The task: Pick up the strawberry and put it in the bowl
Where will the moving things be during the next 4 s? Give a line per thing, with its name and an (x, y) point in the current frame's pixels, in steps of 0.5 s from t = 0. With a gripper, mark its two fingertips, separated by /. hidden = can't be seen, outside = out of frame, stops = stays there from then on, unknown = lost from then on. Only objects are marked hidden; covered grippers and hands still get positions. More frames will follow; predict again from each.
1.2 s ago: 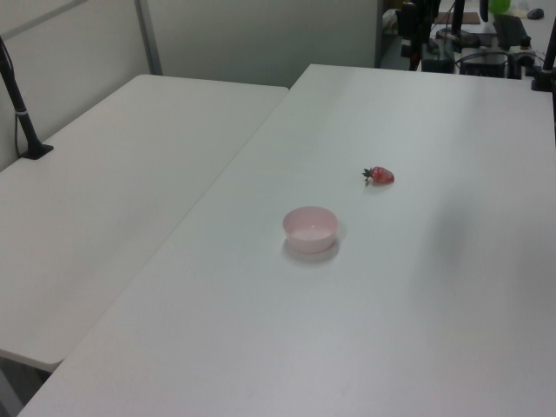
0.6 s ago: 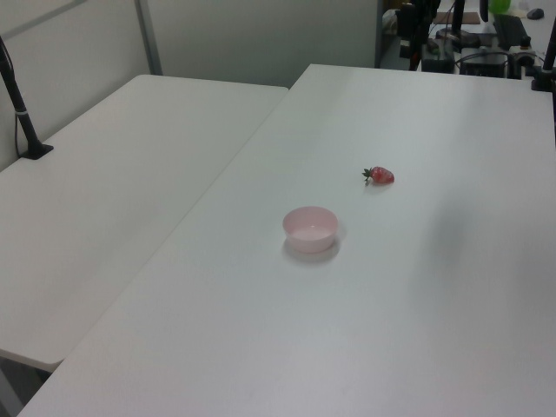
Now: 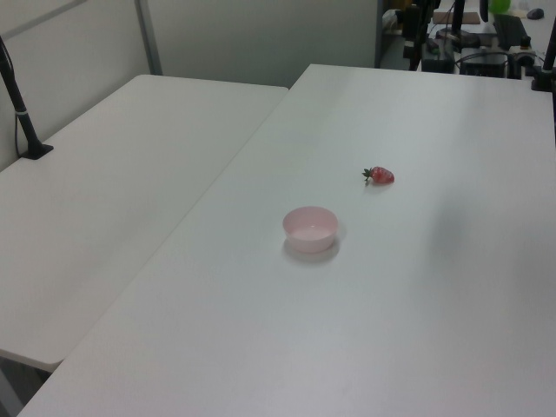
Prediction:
red strawberry: (380, 175) (380, 175) (380, 175) (380, 177) (373, 173) (355, 170) (324, 185) (309, 215) (314, 233)
gripper: (419, 43)/(408, 58) (425, 84)/(417, 103) (400, 140)/(397, 161) (382, 169)/(378, 190) (378, 170)/(376, 181) (356, 161)/(353, 171) (330, 183)/(321, 191) (309, 200)/(296, 210) (340, 145)/(314, 163)

